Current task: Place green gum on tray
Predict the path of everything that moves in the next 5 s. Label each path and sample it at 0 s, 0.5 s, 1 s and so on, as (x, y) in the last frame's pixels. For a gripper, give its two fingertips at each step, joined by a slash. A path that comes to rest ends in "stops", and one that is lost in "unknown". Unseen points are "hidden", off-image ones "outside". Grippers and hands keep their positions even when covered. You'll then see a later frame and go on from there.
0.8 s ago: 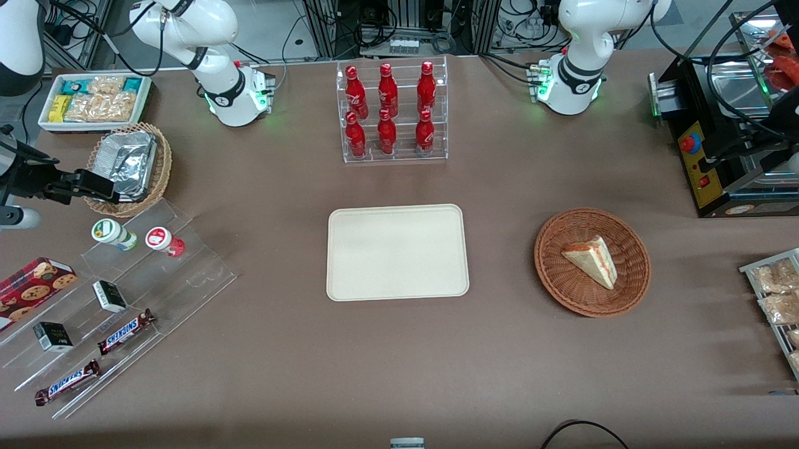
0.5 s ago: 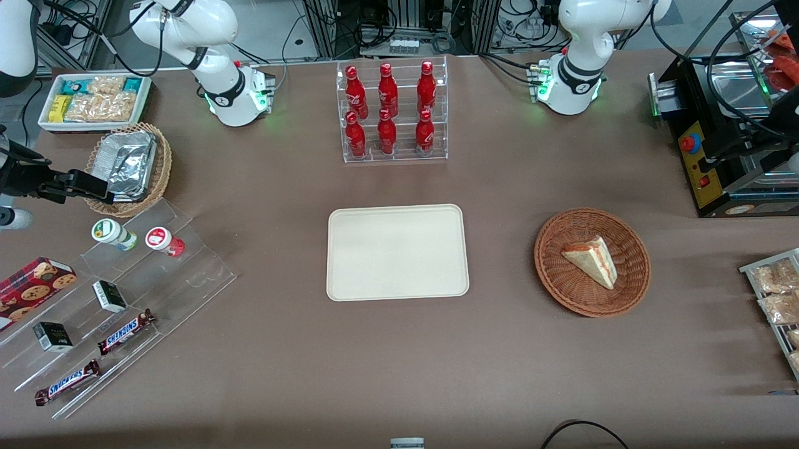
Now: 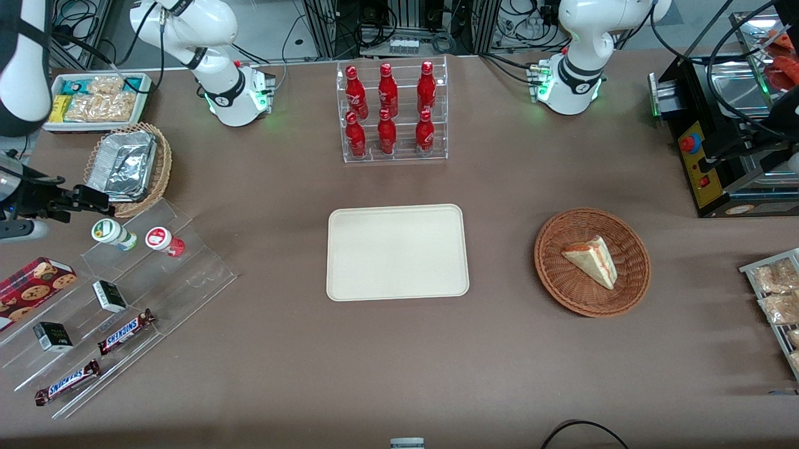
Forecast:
white gum bottle with green lid: (114, 233) (114, 233) (114, 233) (114, 233) (114, 233) (111, 232) (108, 227) (150, 217) (239, 218) (327, 228) (379, 233)
gripper: (72, 219)/(112, 213) (75, 234)/(113, 218) (84, 237)/(121, 218) (85, 238)/(122, 220) (91, 241)/(125, 224) (100, 240)/(122, 229) (86, 233)/(108, 219) (133, 221)/(157, 209) (224, 213)/(249, 206) (319, 225)/(342, 224) (373, 231)/(393, 231)

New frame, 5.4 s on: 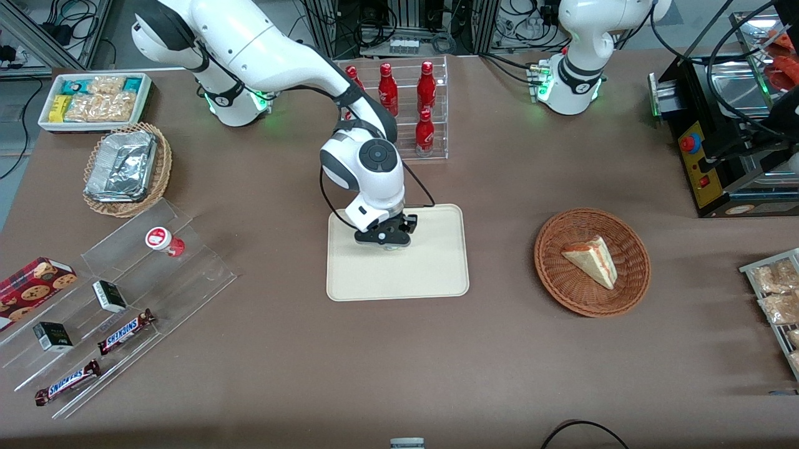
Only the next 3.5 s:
gripper: (381, 234)/(401, 236) (387, 235)/(407, 236) (375, 238)/(408, 241) (324, 225)/(362, 228) (210, 217)/(253, 215) (120, 215)/(164, 212) (96, 216)/(140, 212) (84, 214)/(128, 212)

